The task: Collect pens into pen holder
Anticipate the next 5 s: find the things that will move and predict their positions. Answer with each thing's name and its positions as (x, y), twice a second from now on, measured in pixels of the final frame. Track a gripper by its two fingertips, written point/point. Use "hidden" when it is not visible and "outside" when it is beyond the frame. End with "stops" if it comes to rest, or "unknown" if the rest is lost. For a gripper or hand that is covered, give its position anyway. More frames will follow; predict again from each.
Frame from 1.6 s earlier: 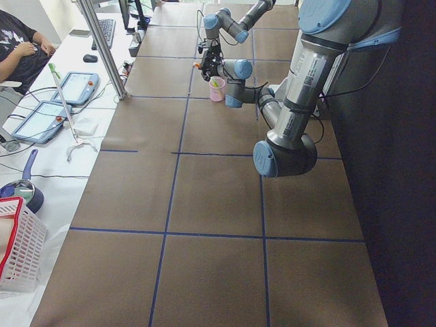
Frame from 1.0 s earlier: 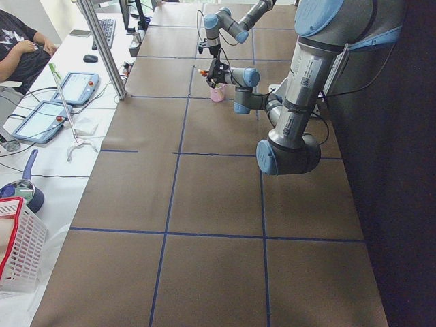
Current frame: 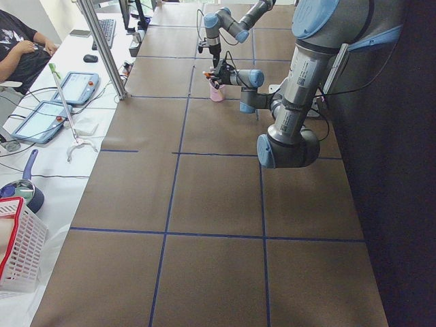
robot's left gripper: (207, 78)/(208, 75) (207, 80)/(208, 77) (207, 82)/(210, 72) (206, 83)/(212, 68) (197, 85)/(204, 71) (181, 101)/(187, 87) (168, 120)/(174, 104) (152, 139)/(160, 122) (143, 168)/(153, 149) (146, 191)/(157, 171) (157, 220)/(167, 199)

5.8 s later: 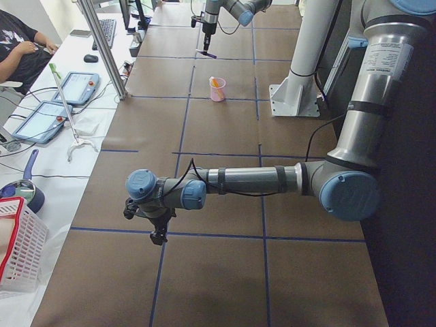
purple pen: (206, 54) (206, 58) (208, 62) (211, 68) (213, 73) (213, 78) (214, 81) (214, 83) stops
robot's left gripper: (166, 240)/(174, 218) (181, 245)/(188, 222) (188, 247)/(195, 223) stops
robot's right gripper: (205, 56)/(205, 55) (207, 61)/(207, 59) (202, 59)/(202, 58) (207, 68)/(207, 66) (211, 75)/(211, 74) (211, 79)/(210, 77) (211, 79)/(210, 75) (212, 70)/(211, 63) (210, 53)/(210, 45) (208, 35)/(207, 27) (207, 16)/(207, 9)

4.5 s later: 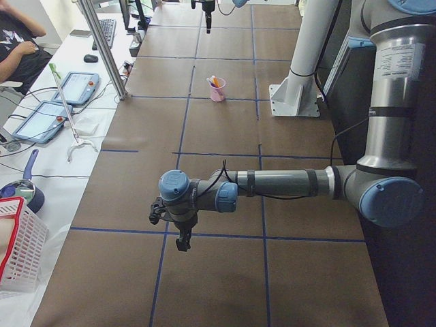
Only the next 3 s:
robot's right gripper: (208, 34)/(207, 26) (207, 15)/(207, 9) (210, 3)/outside (218, 2)/outside stops

